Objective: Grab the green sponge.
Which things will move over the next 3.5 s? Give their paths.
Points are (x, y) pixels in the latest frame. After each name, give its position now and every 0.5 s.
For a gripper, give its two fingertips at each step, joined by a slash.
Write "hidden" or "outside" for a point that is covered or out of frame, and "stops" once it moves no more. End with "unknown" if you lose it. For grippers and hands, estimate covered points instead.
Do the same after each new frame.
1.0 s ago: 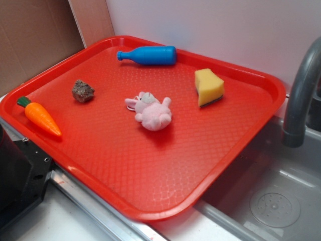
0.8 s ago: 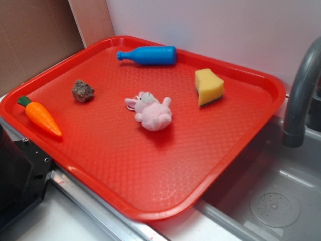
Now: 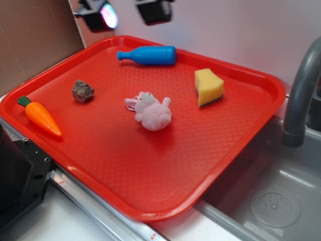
yellow and green sponge: (209, 88) (209, 88) (209, 88) (210, 87) (214, 84) (146, 40) (58, 7) (56, 17)
blue plastic bottle: (149, 56) (149, 56) (149, 56) (150, 56) (150, 56) (153, 53) (156, 52) (156, 52)
robot's right gripper: (109, 31)/(151, 23) (131, 36)/(174, 27) (161, 60)/(204, 54) (184, 86)/(224, 81) (195, 94)/(229, 94) (146, 26)/(164, 29) (75, 11)/(88, 13) (80, 25)/(93, 27)

